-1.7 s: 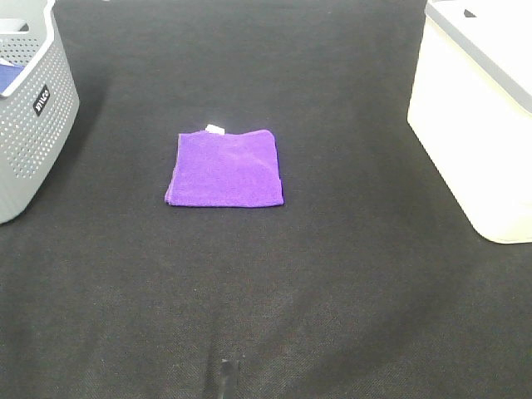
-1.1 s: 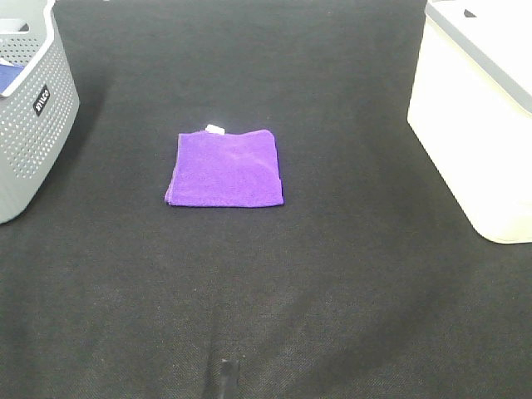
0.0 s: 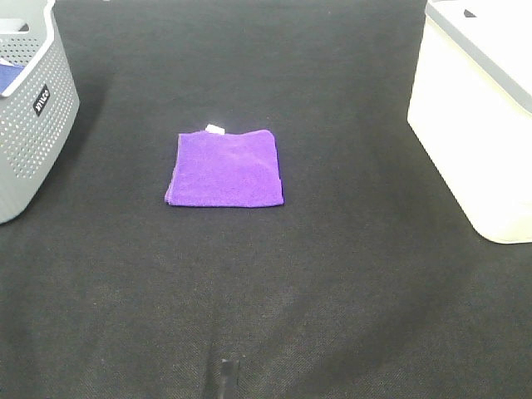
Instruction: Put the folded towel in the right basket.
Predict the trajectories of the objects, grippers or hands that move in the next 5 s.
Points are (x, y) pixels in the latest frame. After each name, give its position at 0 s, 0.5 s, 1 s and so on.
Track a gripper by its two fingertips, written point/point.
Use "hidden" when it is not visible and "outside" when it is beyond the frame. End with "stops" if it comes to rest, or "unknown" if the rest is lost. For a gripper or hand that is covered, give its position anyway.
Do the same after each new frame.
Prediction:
black robot gripper: outside outside outside outside outside outside (363, 86)/(424, 140) (272, 99)/(329, 136) (269, 131)/(317, 154) (274, 144)/(319, 164) (257, 147)/(301, 168)

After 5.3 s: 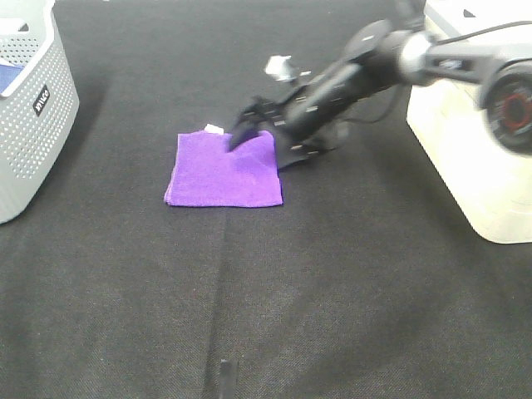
folded purple towel: (224, 170) (215, 168) (233, 132) (338, 98) (444, 64) (529, 37) hidden hidden hidden hidden hidden
black robot gripper: (229, 150)/(274, 170) (217, 171)/(227, 168) (229, 121)/(238, 119) outside outside outside outside outside outside outside outside

